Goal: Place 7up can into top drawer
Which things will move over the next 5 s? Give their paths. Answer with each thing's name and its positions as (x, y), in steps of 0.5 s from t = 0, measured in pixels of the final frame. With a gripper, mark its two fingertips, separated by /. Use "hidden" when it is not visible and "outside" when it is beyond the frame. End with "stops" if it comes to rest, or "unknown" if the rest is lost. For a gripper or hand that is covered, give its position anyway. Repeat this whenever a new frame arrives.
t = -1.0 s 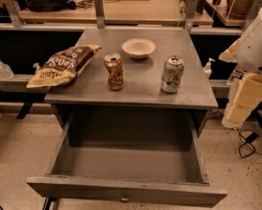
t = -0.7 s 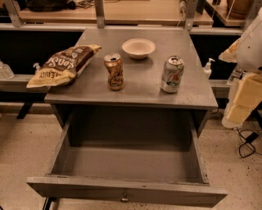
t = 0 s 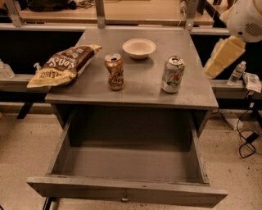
silver and green 7up can: (172, 74) (172, 74) (172, 74) (172, 74) (172, 74) (172, 74) (172, 74) (169, 79) (169, 78) (174, 80) (179, 82)
robot gripper: (207, 76)/(221, 18) (202, 67)/(219, 9) (196, 57)/(218, 0) (188, 68)/(204, 18) (176, 81)/(187, 34) (168, 88)/(176, 44) (163, 87)/(170, 49) (161, 80)/(164, 60) (161, 77)/(163, 60) (166, 80)/(167, 61) (172, 83)/(171, 61)

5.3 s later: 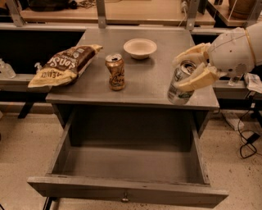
silver and green 7up can: (182, 83) (171, 109) (160, 134) (153, 153) (152, 156) (152, 158) (152, 155) (152, 156) (151, 157) stops
robot gripper: (176, 86)/(174, 62) (165, 112)/(162, 89) (154, 139)/(150, 116) (146, 158)/(142, 135) (145, 162)/(141, 139) (144, 163)/(141, 142) (144, 160)/(142, 141) (143, 161)/(143, 142) (143, 162)/(142, 141) (145, 170)/(144, 133) (149, 179)/(147, 126)

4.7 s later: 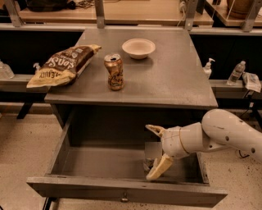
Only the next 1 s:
robot gripper: (148, 178)/(147, 126) (153, 177)/(152, 123) (165, 170)/(167, 114)

